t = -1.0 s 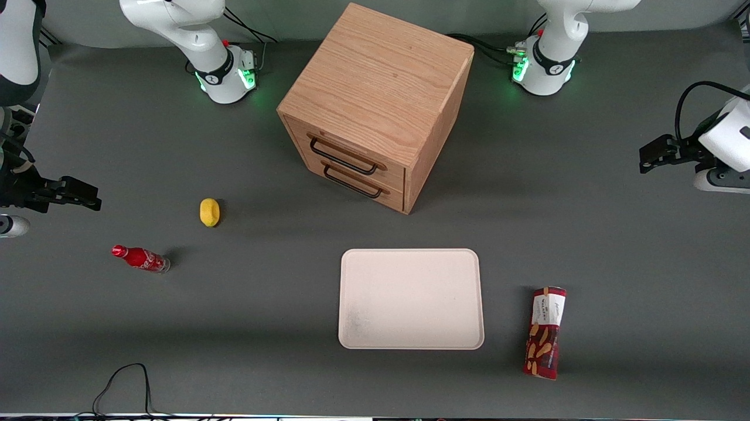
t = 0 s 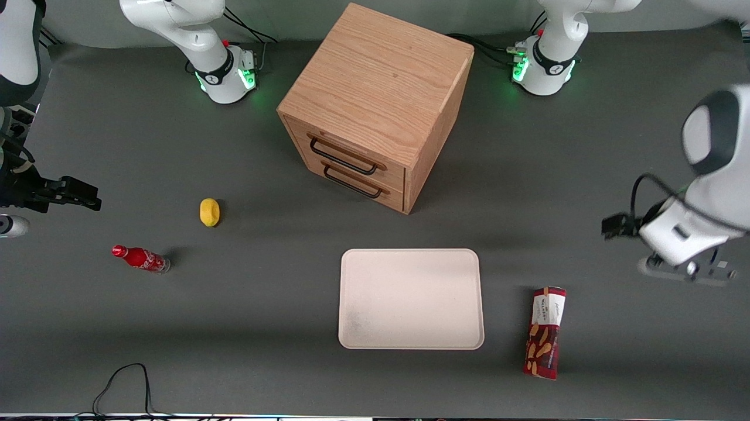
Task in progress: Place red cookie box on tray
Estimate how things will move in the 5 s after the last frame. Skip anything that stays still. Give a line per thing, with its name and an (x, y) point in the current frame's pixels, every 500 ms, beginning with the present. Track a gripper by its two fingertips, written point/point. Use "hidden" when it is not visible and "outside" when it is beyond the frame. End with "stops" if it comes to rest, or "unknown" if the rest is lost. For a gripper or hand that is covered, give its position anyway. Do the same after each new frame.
red cookie box: (545, 332) (545, 332) (545, 332) (548, 332) (560, 332) (530, 315) (487, 298) (472, 300) (468, 298) stops
gripper: (608, 236)/(655, 242) (567, 309)/(609, 317) (535, 325)/(570, 331) (541, 329)/(554, 331) (556, 330)/(558, 331) (561, 309)/(562, 309) (481, 295)/(482, 295) (466, 300)/(468, 300) (465, 297)/(467, 297) (477, 298)/(508, 296) (572, 251)/(617, 244)

